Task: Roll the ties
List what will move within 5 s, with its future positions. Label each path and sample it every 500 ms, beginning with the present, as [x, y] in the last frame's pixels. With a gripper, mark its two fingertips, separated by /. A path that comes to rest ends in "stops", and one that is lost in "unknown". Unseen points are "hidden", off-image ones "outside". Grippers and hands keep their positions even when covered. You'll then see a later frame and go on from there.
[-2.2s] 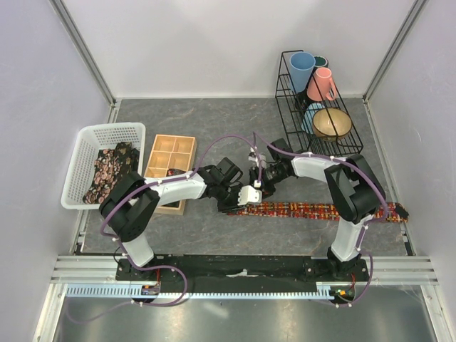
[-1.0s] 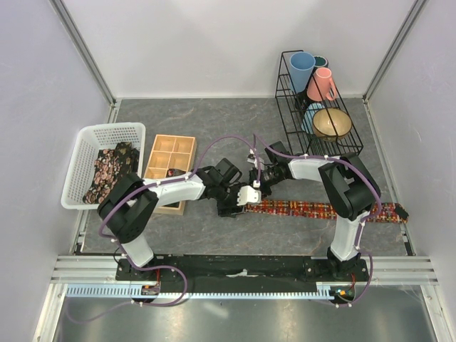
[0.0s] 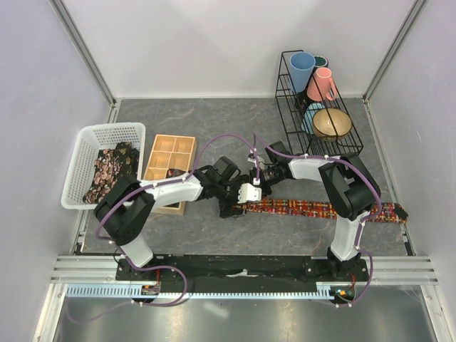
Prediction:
robot's left gripper: [240, 194]/[239, 216] [242, 202]/[240, 210] [237, 201]/[235, 217] [230, 199]/[230, 214] [237, 201]/[237, 208] [248, 207]/[248, 214] [247, 206]/[247, 212] [246, 205]/[246, 211] [246, 205]/[246, 211] [246, 205]/[246, 211] [240, 200]/[242, 217]

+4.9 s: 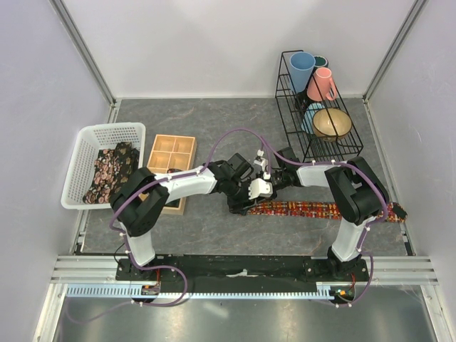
robot's left gripper: [245, 203]/[245, 214] [236, 197]/[237, 217] [244, 203]/[244, 214] [245, 200]/[244, 218] [244, 205]/[244, 212] [240, 204]/[240, 215] [233, 198]/[234, 214] [244, 201]/[245, 218] [245, 207]/[245, 209] stops
robot's right gripper: [248, 205]/[248, 205] [249, 204]/[249, 204] [249, 204]/[249, 204] [249, 204]/[249, 204] [249, 204]/[249, 204] [250, 205]/[250, 205] [251, 206]/[251, 206] [249, 205]/[249, 205] [249, 205]/[250, 205] [257, 198]/[264, 194] [267, 206]/[274, 200]

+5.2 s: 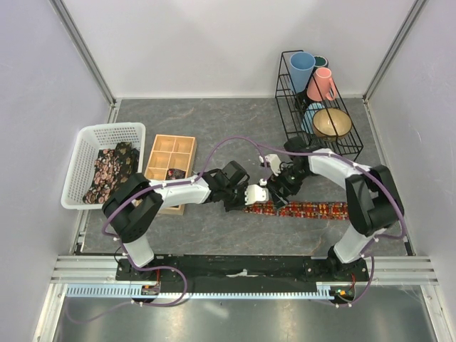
red patterned tie: [321, 210] [319, 207] [316, 206] [313, 204] [311, 204] stops
robot's left gripper: [241, 204]/[242, 208] [238, 201]/[238, 204] [234, 198]/[235, 201] [230, 202]/[230, 205] [229, 203]/[230, 206] [229, 203]/[229, 206] [229, 203]/[229, 206] [229, 203]/[229, 206] [228, 203]/[229, 206] [228, 203]/[228, 206] [224, 197]/[226, 212]
robot's right gripper: [275, 208]/[284, 196] [292, 215]/[297, 197] [292, 207]/[293, 202] [290, 208]/[294, 188] [263, 170]/[276, 161] [250, 186]/[253, 188] [237, 197]/[240, 199] [232, 198]/[235, 200] [230, 199]/[232, 200] [231, 201]/[233, 201] [235, 203]/[235, 203]

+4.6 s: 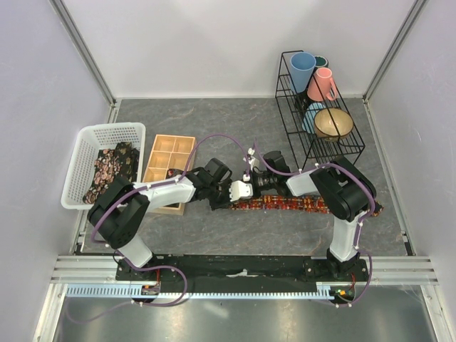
red patterned tie: [309, 204] [308, 204] [308, 204] [308, 204] [309, 204] [308, 204] [312, 203] [315, 205] [317, 205] stops
robot's left gripper: [228, 203]/[228, 206] [222, 195]/[225, 211] [224, 200]/[225, 213] [230, 202]/[230, 209] [232, 198]/[233, 210] [229, 185]/[232, 207] [237, 191]/[241, 213] [237, 199]/[241, 218] [249, 205]/[249, 213] [250, 203]/[251, 214] [245, 206]/[246, 217]
robot's right gripper: [231, 201]/[231, 201] [235, 203]/[235, 203] [235, 203]/[235, 203] [236, 203]/[236, 203] [237, 202]/[237, 202] [240, 203]/[240, 203] [245, 204]/[245, 204] [249, 207]/[249, 207] stops

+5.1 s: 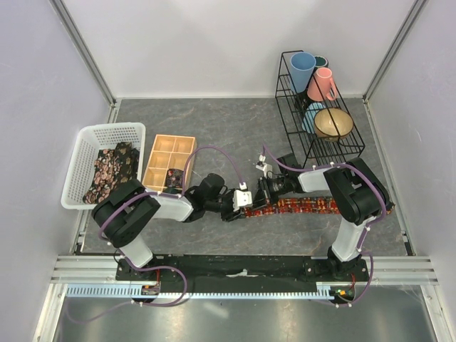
robot's left gripper: [245, 207]/[246, 216] [247, 206]/[248, 214] [242, 205]/[242, 213] [242, 206]/[241, 213] [241, 206]/[240, 213] [240, 202]/[240, 214] [238, 196]/[241, 217] [246, 200]/[247, 213] [262, 200]/[262, 211] [246, 197]/[248, 214] [252, 206]/[252, 210]
robot's right gripper: [251, 209]/[251, 209] [251, 209]/[251, 209] [249, 206]/[250, 206] [253, 202]/[258, 203] [245, 205]/[250, 206] [250, 207]/[250, 207] [255, 208]/[255, 208] stops

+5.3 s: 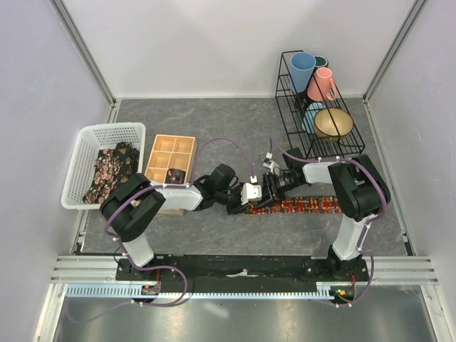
robot's left gripper: [250, 207]/[250, 211] [250, 206]/[250, 210] [245, 202]/[246, 215] [250, 205]/[251, 212] [256, 205]/[256, 213] [256, 205]/[257, 212] [256, 205]/[257, 212] [257, 205]/[257, 212] [257, 203]/[258, 214] [253, 200]/[256, 218] [262, 198]/[264, 213]
robot's right gripper: [255, 206]/[258, 207] [256, 207]/[257, 207] [257, 208]/[257, 208] [257, 208]/[257, 208] [257, 209]/[257, 209] [259, 206]/[260, 207] [264, 203]/[271, 204] [262, 200]/[266, 201] [267, 205]/[267, 205] stops

